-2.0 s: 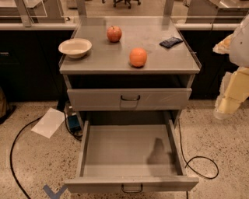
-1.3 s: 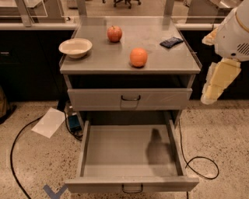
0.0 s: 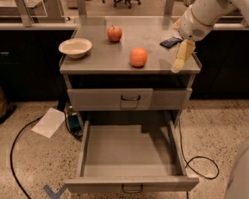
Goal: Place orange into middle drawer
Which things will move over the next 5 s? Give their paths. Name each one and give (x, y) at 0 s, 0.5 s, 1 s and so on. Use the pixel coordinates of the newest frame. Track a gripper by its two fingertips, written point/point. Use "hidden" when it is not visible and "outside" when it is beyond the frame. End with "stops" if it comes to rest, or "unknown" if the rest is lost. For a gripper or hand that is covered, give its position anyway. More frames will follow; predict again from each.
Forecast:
robot gripper: (175, 71)/(173, 26) (166, 67)/(160, 25) (154, 63)/(148, 21) (151, 66)/(145, 27) (149, 69)/(141, 32) (147, 70)/(138, 34) (144, 70)/(135, 35) (142, 72)/(133, 38) (140, 73)/(131, 42) (136, 68)/(131, 48) (136, 67)/(131, 49)

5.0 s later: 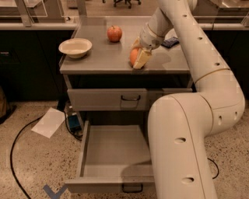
orange: (139, 57) (141, 53) (144, 49) (143, 65) (142, 78) (141, 85) (139, 92) (138, 109) (137, 126) (136, 130) (135, 139)
robot gripper: (136, 67)/(131, 49) (137, 63)/(133, 45) (140, 61)/(136, 41) (137, 78)/(134, 57) (137, 89)/(134, 69) (135, 96)/(132, 76) (133, 103)/(132, 84) (132, 120)/(132, 102) (131, 136)/(131, 119) (131, 139)/(131, 122) (129, 148)/(131, 133)

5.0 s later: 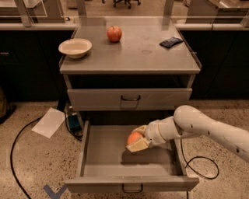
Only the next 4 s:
orange: (135, 139) (135, 147) (137, 148) (136, 149) (135, 151) (133, 152) (133, 152) (131, 154) (130, 157)
robot gripper: (129, 148)/(131, 133) (128, 155)/(132, 141) (130, 155)/(134, 143) (129, 156)/(134, 144) (128, 157)/(133, 145) (126, 158)/(131, 147) (126, 158)/(131, 147) (125, 161)/(135, 143) (124, 165)/(139, 140)

